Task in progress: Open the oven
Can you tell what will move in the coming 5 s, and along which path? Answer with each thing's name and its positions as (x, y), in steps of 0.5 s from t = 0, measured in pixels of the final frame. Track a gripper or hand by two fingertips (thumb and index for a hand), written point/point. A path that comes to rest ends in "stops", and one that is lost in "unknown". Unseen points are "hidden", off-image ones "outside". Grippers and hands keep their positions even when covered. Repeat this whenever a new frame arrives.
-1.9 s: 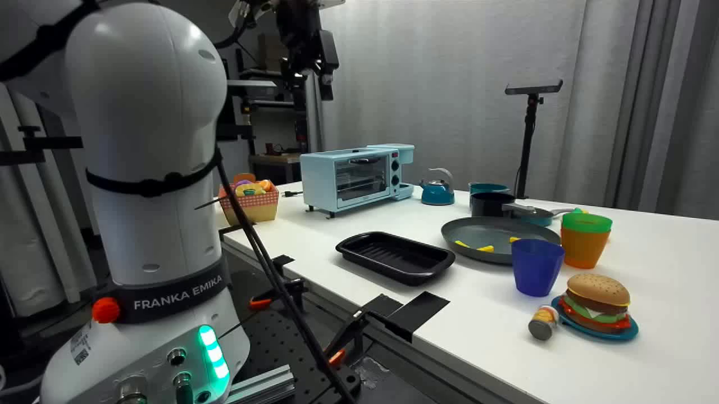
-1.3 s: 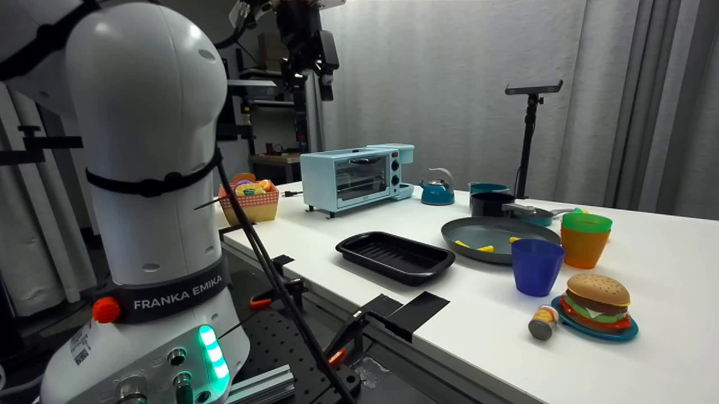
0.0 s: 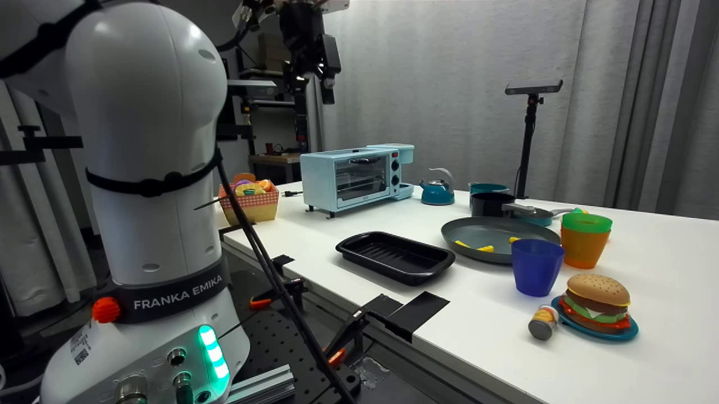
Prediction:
operator's hand: outside outside outside outside outside outside outside outside (0, 109)/(16, 113) (1, 107)/(27, 112) (5, 110)/(35, 117)
gripper: (329, 103)/(304, 114) (336, 112)/(309, 121) (349, 116)/(322, 122) (358, 114)/(330, 119) (359, 110)/(330, 114) (359, 108)/(330, 112) (359, 114)/(330, 118) (364, 128)/(335, 130) (372, 135)/(345, 135) stops

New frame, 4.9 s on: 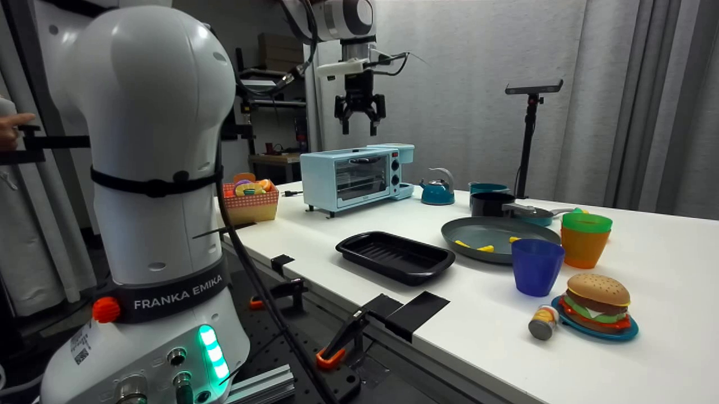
operator's hand: (5, 110)/(35, 117) outside outside outside (0, 140)/(15, 148) (3, 145)/(21, 154) (6, 150)/(26, 160) (12, 154)/(36, 164) (19, 158)/(49, 165) (25, 162)/(60, 166) (28, 166)/(63, 169)
gripper: (373, 136)/(347, 135) (371, 138)/(347, 137) (371, 138)/(347, 137) (372, 141)/(347, 140) (377, 145)/(353, 144) (382, 145)/(358, 143) (383, 146)/(360, 145) (384, 151)/(361, 149) (387, 155)/(364, 153) (388, 159)/(365, 157) (390, 161)/(368, 159)

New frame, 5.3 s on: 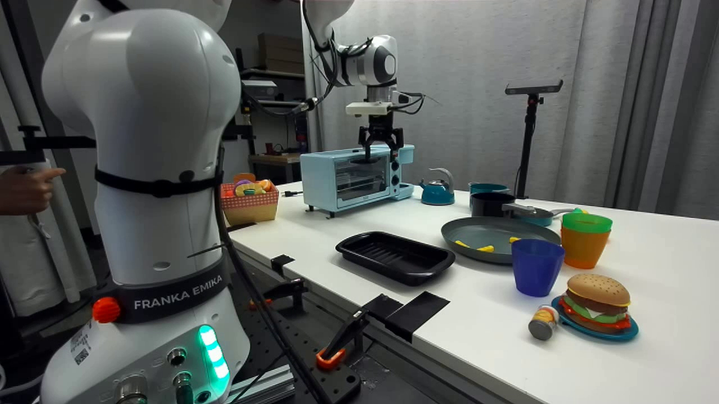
operator's hand: (28, 167)/(64, 171) (25, 174)/(60, 179) (20, 180)/(52, 186) (16, 191)/(47, 197) (14, 207)/(41, 217) (10, 219)/(35, 225) (6, 231)/(28, 236) (3, 245)/(22, 251) (0, 259)/(15, 265) (3, 275)/(21, 280) (2, 281)/(18, 288)
gripper: (391, 162)/(369, 159) (392, 164)/(369, 162) (382, 168)/(370, 167) (375, 168)/(371, 167) (376, 170)/(373, 169) (378, 174)/(375, 171) (380, 177)/(377, 174) (381, 180)/(379, 177) (382, 183)/(380, 180) stops

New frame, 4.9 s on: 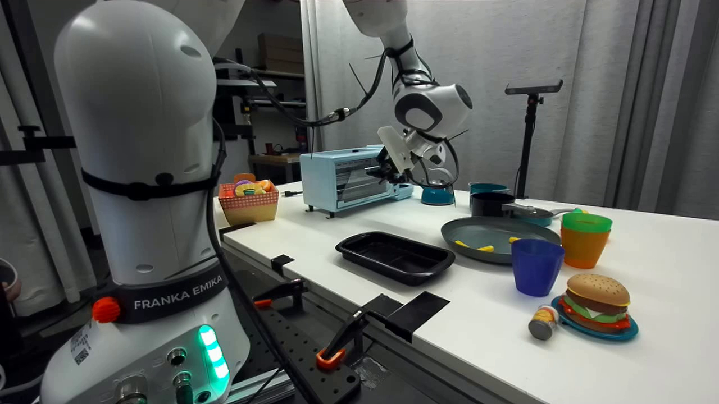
glass toaster oven door: (367, 184) (373, 189) (376, 197) (377, 200) (377, 199) (376, 197) (375, 195) (376, 198) stops
operator's hand: (2, 278)/(19, 285) (0, 287)/(14, 296) (0, 283)/(15, 292) (0, 283)/(17, 291) (2, 281)/(31, 286) (3, 281)/(34, 288) (2, 286)/(28, 293) (1, 292)/(23, 301) (0, 294)/(21, 303) (1, 290)/(27, 298) (1, 288)/(28, 295)
gripper: (380, 185)/(378, 181) (387, 195)/(384, 191) (392, 205)/(389, 202) (395, 208)/(392, 205) (397, 207)/(393, 205) (408, 211)/(392, 202) (413, 213)/(392, 201) (414, 214)/(393, 202) (419, 216)/(396, 208) stops

